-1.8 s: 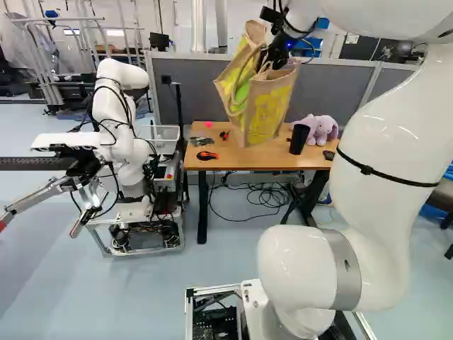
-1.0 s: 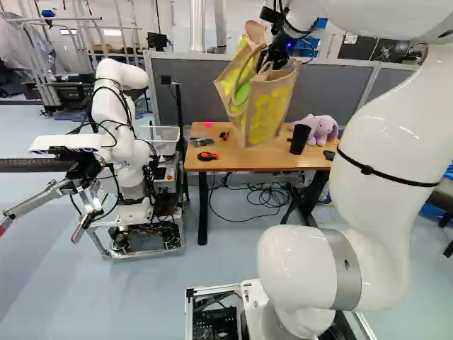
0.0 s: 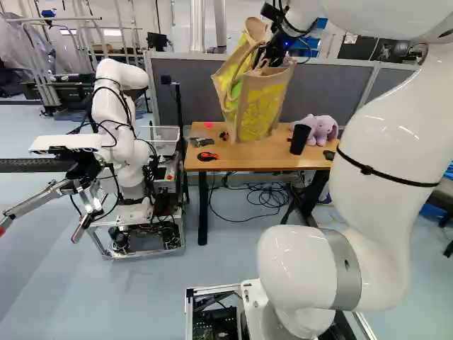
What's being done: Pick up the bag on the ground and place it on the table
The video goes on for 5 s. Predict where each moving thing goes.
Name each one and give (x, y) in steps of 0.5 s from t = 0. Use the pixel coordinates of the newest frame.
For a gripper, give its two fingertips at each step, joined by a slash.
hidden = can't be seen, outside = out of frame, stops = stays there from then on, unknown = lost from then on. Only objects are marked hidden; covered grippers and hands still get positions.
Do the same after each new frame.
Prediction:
tan and yellow tote bag: (252, 90) (255, 96) (258, 104) (260, 112) (259, 119) (258, 126) (256, 127) (253, 127) stops
robot's right gripper: (250, 82)/(251, 82) (253, 89)/(254, 89) (257, 97)/(258, 97) (259, 104)/(259, 104) (257, 111)/(258, 111) (257, 117)/(257, 117) (257, 117)/(257, 117) (257, 117)/(257, 117) (257, 117)/(257, 117) (257, 117)/(258, 117) (261, 116)/(261, 116)

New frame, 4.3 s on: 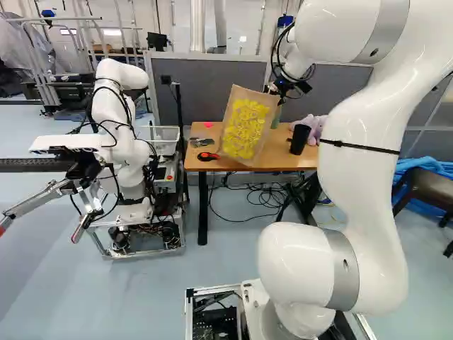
robot's right gripper: (257, 117)/(257, 117) (259, 116)/(260, 117) (263, 117)/(263, 118) (264, 123)/(264, 124) (264, 128)/(264, 128) (261, 123)/(268, 132) (259, 115)/(275, 133) (260, 108)/(276, 126) (261, 101)/(277, 120) (262, 93)/(279, 113) (263, 86)/(280, 106)

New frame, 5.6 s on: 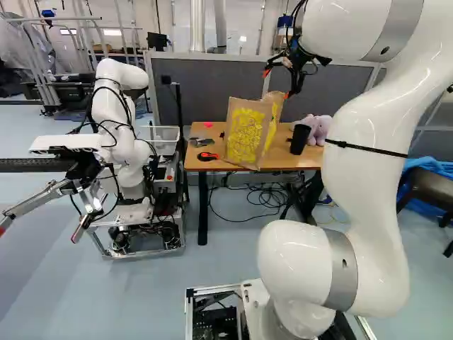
tan and yellow tote bag: (251, 132) (253, 132) (248, 128) (244, 125) (239, 122) (236, 119) stops
robot's right gripper: (265, 79)/(281, 99) (265, 79)/(281, 99) (265, 79)/(281, 99) (265, 79)/(281, 99) (265, 79)/(281, 99) (265, 79)/(281, 99) (264, 79)/(281, 99) (264, 82)/(281, 102) (263, 88)/(281, 107) (261, 97)/(281, 114) (258, 108)/(281, 122)

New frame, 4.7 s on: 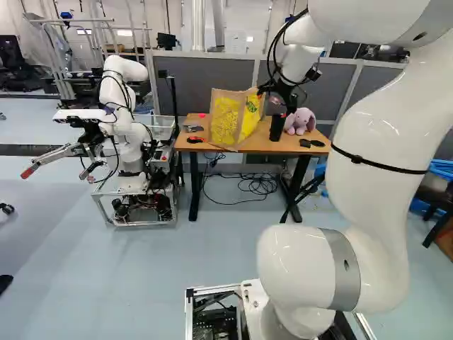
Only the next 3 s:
robot's right gripper: (260, 101)/(281, 117) (256, 113)/(280, 126) (250, 126)/(277, 134) (244, 136)/(272, 141) (239, 145)/(268, 146) (235, 150)/(266, 150) (234, 152)/(265, 151)

